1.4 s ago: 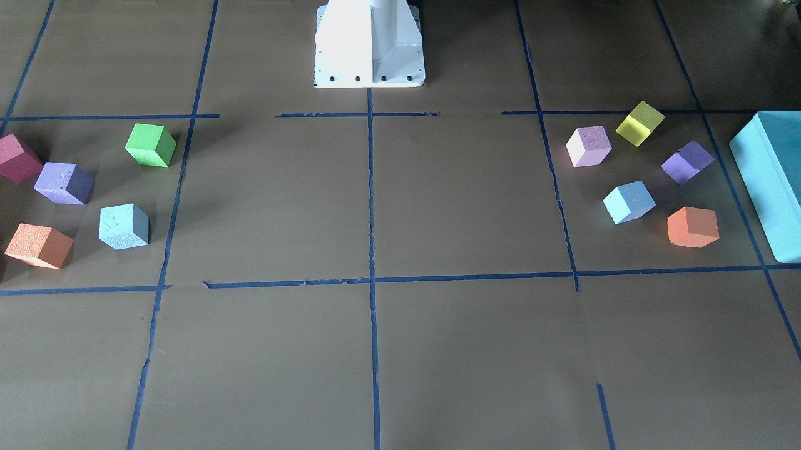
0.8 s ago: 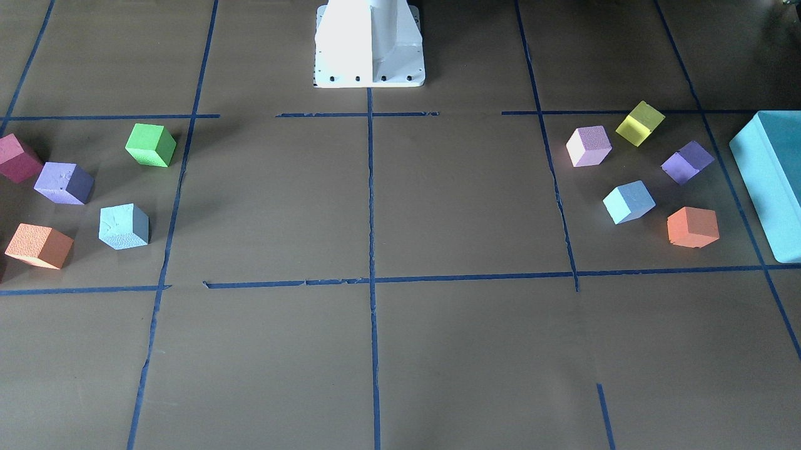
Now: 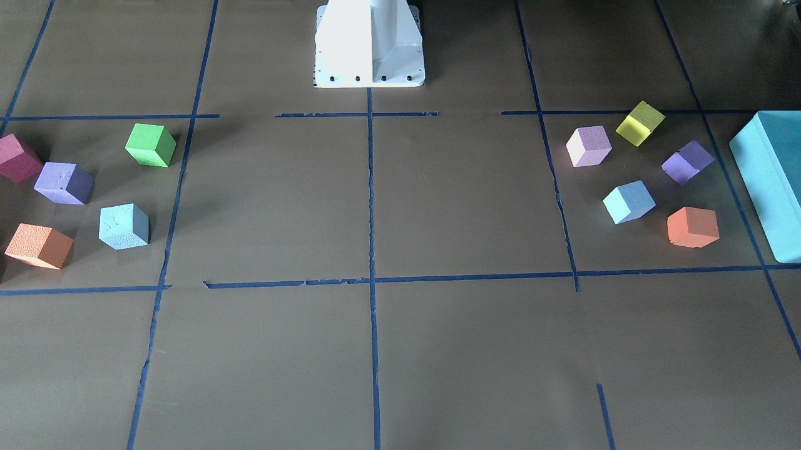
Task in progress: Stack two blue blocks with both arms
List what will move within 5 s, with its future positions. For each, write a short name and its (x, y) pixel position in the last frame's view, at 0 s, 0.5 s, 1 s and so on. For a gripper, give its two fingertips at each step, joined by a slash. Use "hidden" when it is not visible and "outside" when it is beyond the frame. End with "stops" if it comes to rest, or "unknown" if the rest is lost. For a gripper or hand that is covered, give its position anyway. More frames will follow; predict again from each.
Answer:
light blue foam block: (124, 226) (124, 226) (124, 226) (124, 226) (124, 226) (124, 226) (124, 226) (124, 226) (156, 219) (202, 208) (238, 200)
robot's right gripper: outside outside outside (25, 206)/outside (102, 211)/(48, 217) (137, 212)/(86, 219) (146, 220)/(97, 226) (151, 227)/(104, 235) (146, 227)/(115, 233) (158, 216)/(127, 221) (274, 200)/(244, 202)

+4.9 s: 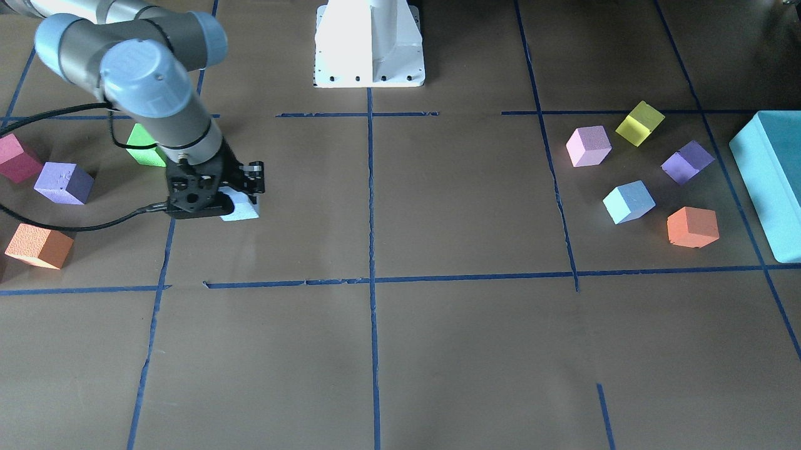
light blue foam block: (238, 200) hidden hidden hidden (374, 219) stops
robot's left gripper: outside outside outside outside outside outside/(752, 136) (727, 159)/(681, 161) (674, 192)/(635, 199) (653, 197)/(616, 205) (643, 198)/(607, 205) (629, 193)/(607, 197)
robot's right gripper: (249, 201)/(218, 205) (346, 210)/(318, 209) (383, 226)/(356, 223) (388, 224)/(361, 221) (397, 222)/(353, 219) (390, 213)/(343, 210) (326, 194)/(271, 194) (239, 186)/(178, 190) (204, 187)/(140, 192) (188, 190)/(123, 194) (159, 191)/(92, 196)

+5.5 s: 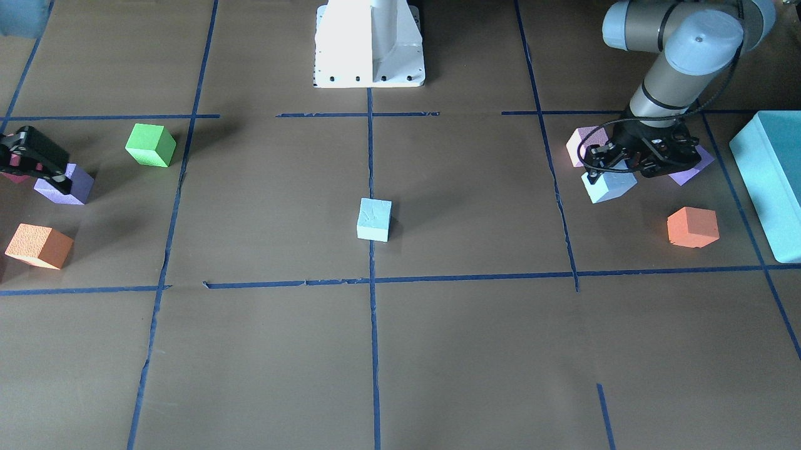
light blue foam block: (608, 180) (523, 173) (469, 186) (418, 200) (383, 207) (376, 201) stops
robot's left gripper: (613, 177)/(589, 181) (532, 167)/(505, 170) (443, 185)/(414, 186) (403, 209)/(375, 209) (393, 208)/(366, 206) (389, 202)/(362, 199) (386, 201)/(361, 198) (385, 205)/(357, 202) (394, 204)/(348, 198) (410, 190)/(359, 185) (485, 163)/(434, 158)
robot's right gripper: (65, 189)/outside outside outside outside outside outside outside outside outside outside outside

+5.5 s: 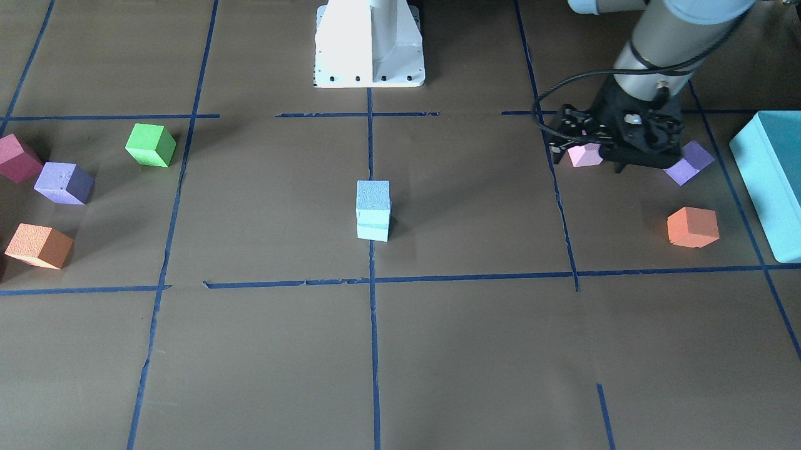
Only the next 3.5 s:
robot's left gripper: (609, 168)/(553, 160) (754, 169)/(696, 158) outside outside outside stops

